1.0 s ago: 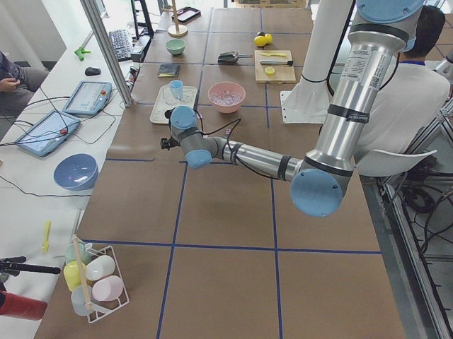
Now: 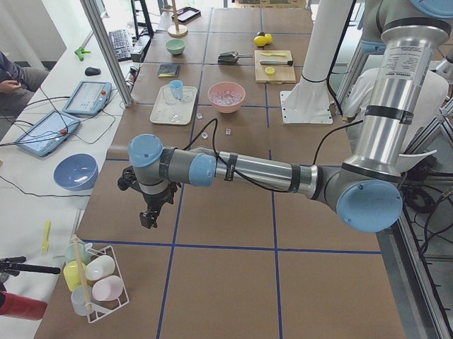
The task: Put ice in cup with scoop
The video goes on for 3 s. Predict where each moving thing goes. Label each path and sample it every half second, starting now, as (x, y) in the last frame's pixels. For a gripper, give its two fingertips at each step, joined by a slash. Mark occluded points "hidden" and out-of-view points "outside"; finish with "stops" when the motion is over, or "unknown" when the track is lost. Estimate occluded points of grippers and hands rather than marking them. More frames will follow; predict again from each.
robot's left gripper: (155, 225)/(170, 204) (185, 257)/(193, 230) (191, 259)/(195, 231) (183, 256)/(190, 229) stops

